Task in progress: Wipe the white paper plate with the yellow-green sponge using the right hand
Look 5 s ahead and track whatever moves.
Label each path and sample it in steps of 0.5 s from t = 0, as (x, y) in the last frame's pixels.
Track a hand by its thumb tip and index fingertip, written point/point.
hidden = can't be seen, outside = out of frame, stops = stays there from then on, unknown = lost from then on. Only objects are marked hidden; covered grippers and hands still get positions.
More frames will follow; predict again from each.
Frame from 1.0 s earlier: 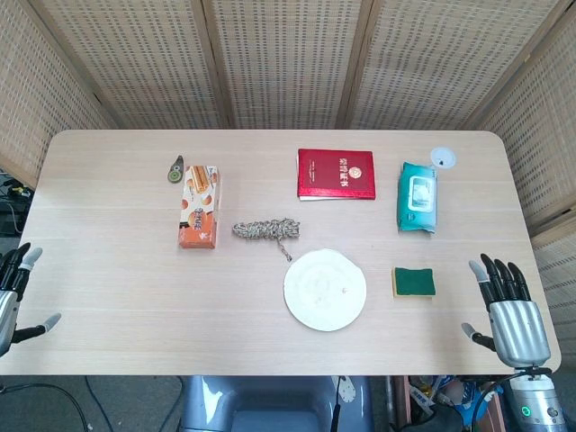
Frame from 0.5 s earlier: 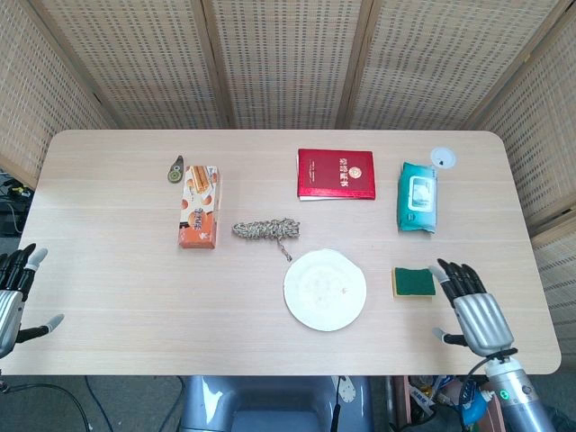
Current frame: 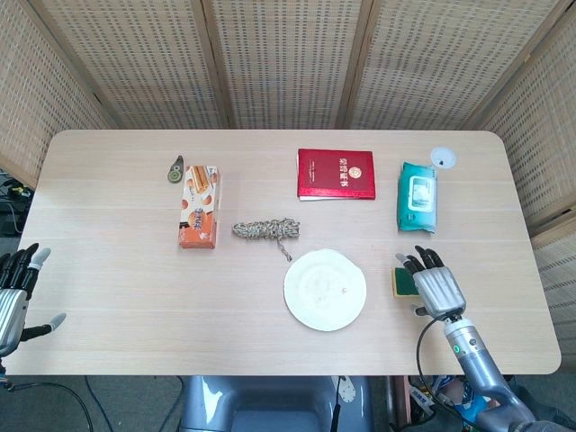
yellow-green sponge: (413, 282) (413, 282) (413, 282) (399, 276) (369, 283) (360, 279) (357, 278) (358, 280) (348, 281) (328, 287) (317, 295)
right robot hand: (413, 308)/(398, 255) (419, 303)/(405, 257) (418, 299)/(407, 265) (403, 293)/(393, 259) (378, 298)/(359, 266) (362, 293)/(332, 274) (360, 291)/(337, 267) (360, 293)/(341, 269) (350, 295)/(331, 271) (332, 303)/(312, 277) (325, 309)/(308, 279)

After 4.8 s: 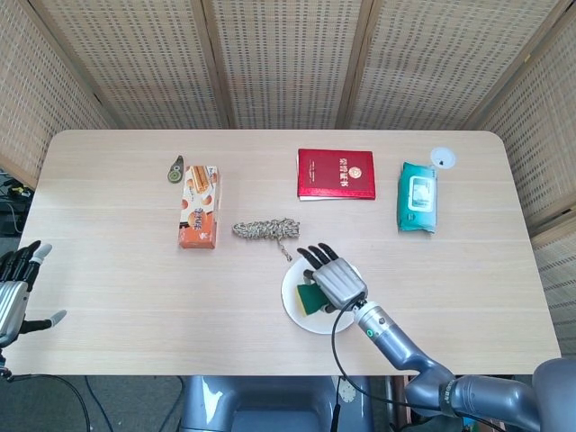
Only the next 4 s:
yellow-green sponge: (317, 296) (318, 294) (321, 292) (327, 295) (326, 293) (332, 278) (365, 258) (389, 243) (383, 236)
right robot hand: (326, 310)/(307, 280) (325, 307)/(310, 278) (325, 305)/(314, 277) (331, 307)/(321, 280) (330, 307)/(320, 278) (335, 292)/(326, 263) (367, 274)/(360, 243) (390, 265)/(384, 223) (385, 267)/(377, 212)

